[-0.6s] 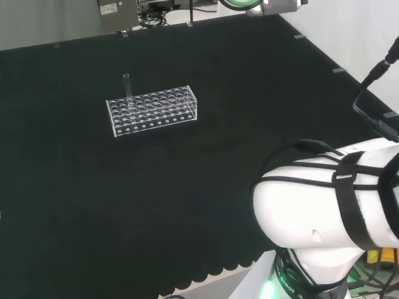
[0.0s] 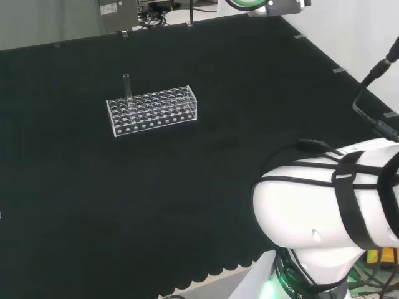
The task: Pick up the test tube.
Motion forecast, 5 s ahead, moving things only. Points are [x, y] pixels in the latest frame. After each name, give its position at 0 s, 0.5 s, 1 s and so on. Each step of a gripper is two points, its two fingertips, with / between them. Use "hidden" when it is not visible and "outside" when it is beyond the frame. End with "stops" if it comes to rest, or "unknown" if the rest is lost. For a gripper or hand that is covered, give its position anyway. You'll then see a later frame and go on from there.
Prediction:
robot gripper: outside outside outside [148, 29]/[141, 24] [135, 44]/[127, 36] [130, 57]/[122, 49] [127, 70]/[120, 63] [125, 82]/[118, 76] [127, 88]/[121, 82] [129, 91]/[123, 86] [128, 92]/[122, 88]

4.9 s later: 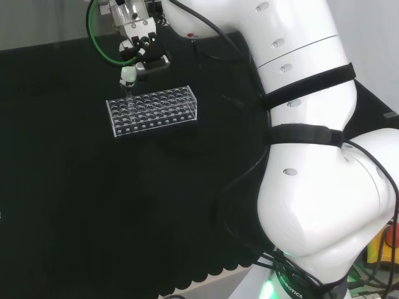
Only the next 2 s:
clear test tube: [130, 99] [129, 100] [128, 100] [127, 96] [126, 85]
robot gripper: [128, 92]/[122, 87] [126, 93]/[120, 89] [123, 94]/[117, 91] [121, 91]/[116, 88] [121, 80]/[115, 77]

